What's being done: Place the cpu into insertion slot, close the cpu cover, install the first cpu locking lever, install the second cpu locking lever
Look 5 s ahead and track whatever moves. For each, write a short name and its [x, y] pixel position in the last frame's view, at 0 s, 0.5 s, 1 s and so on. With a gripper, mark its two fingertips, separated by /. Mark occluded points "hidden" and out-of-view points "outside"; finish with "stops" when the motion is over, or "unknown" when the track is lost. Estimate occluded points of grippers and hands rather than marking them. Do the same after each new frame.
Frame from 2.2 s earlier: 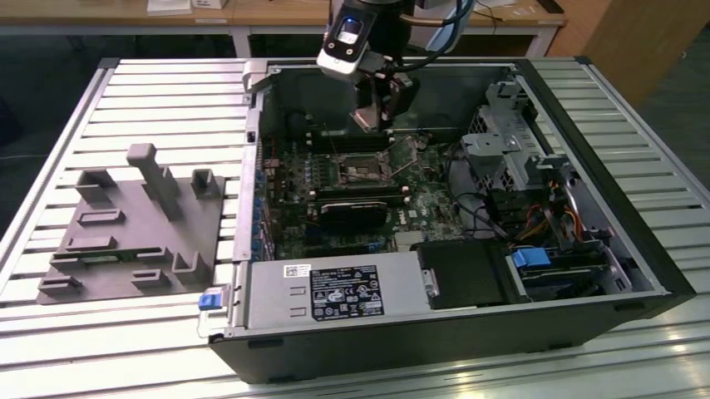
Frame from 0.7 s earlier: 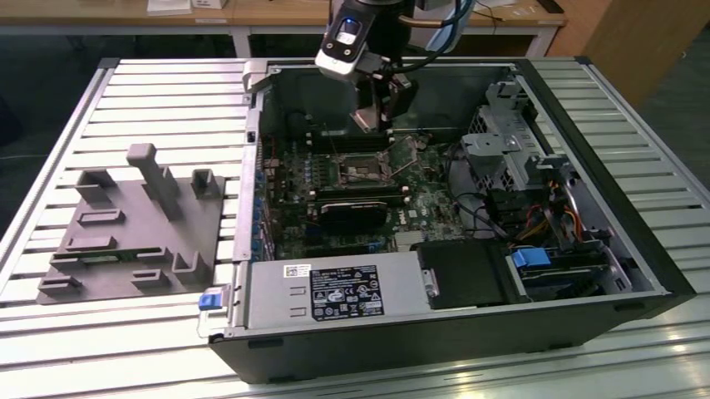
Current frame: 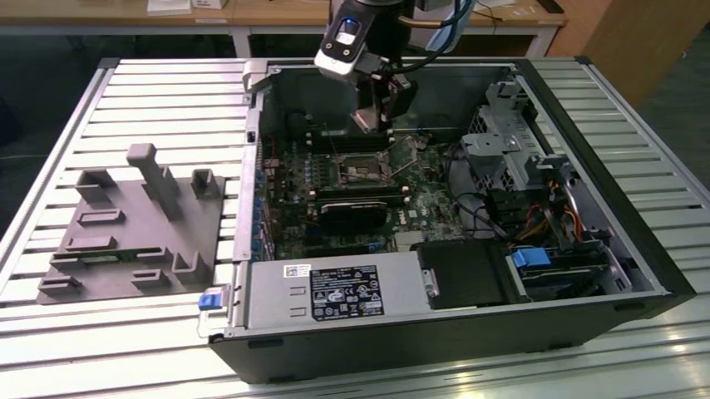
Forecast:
silver CPU chip: [367, 119] [367, 119] [367, 121] [367, 123] [367, 125] [367, 127] [367, 130] [367, 134] [367, 136] stops
gripper: [381, 138]/[366, 119] [381, 138]/[366, 119] [381, 139]/[367, 120] [380, 142]/[368, 122] [379, 145]/[370, 124] [378, 147]/[371, 126] [377, 150]/[370, 130] [376, 154]/[370, 133] [375, 156]/[369, 136] stops

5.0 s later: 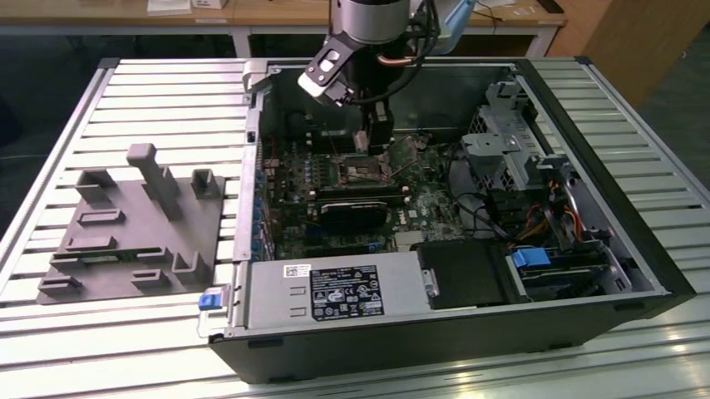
silver CPU chip: [366, 141] [365, 144] [365, 147] [364, 150] [364, 152] [363, 156] [362, 160] stops
gripper: [374, 161]/[369, 140] [373, 164]/[368, 144] [371, 166]/[366, 146] [370, 168]/[365, 148] [369, 172]/[365, 151] [368, 175]/[363, 155] [367, 178]/[363, 158] stops

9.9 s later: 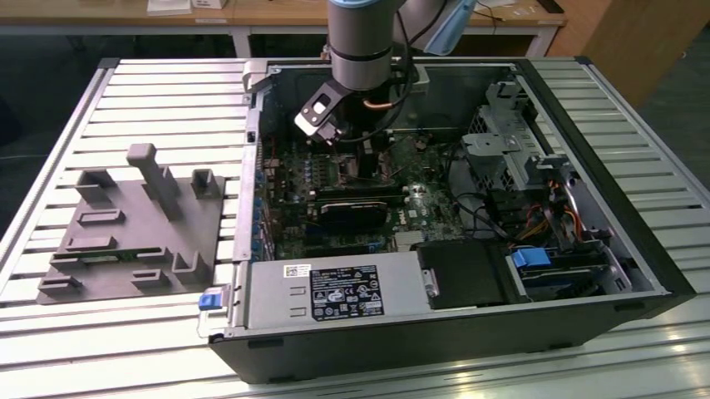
gripper: [364, 183]/[360, 161] [364, 180]/[361, 162] [364, 175]/[363, 166] [364, 170]/[364, 170] [364, 170]/[364, 170] [364, 169]/[364, 169] [364, 169]/[364, 168] [364, 167]/[364, 167] stops

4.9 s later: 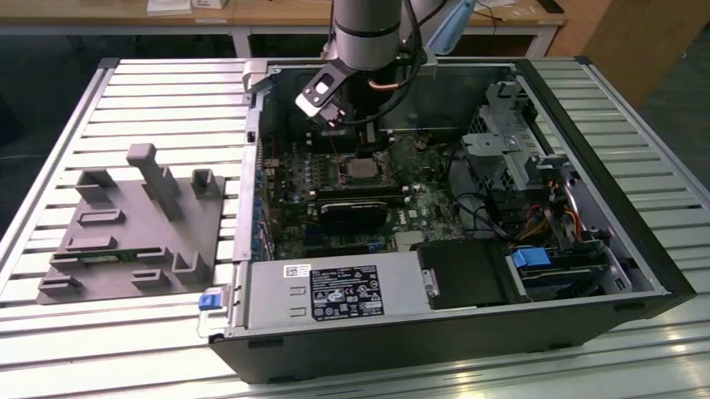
gripper: [364, 162]/[364, 162] [365, 158]/[365, 157] [365, 152]/[365, 151] [366, 154]/[366, 154] [368, 158]/[368, 157] [375, 157]/[375, 157] [378, 154]/[378, 153] [386, 153]/[385, 153] [389, 152]/[389, 151] [392, 150]/[392, 150] [397, 150]/[397, 150]

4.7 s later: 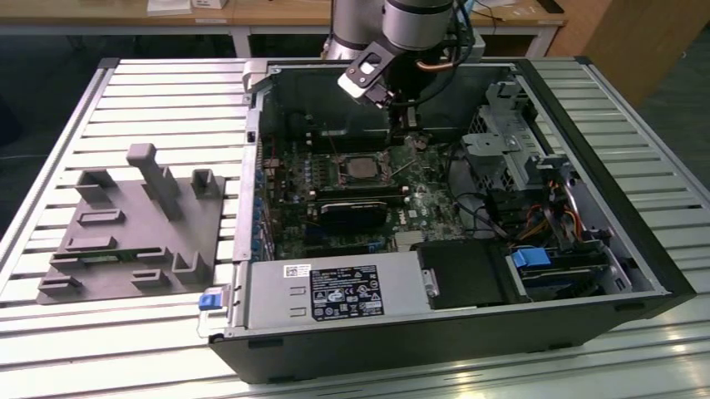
gripper: [394, 150]/[394, 150] [398, 151]/[398, 150] [401, 150]/[401, 150] [405, 149]/[405, 149] [409, 149]/[409, 149] [412, 148]/[412, 148] [415, 148]/[415, 148] [418, 148]/[418, 147] stops

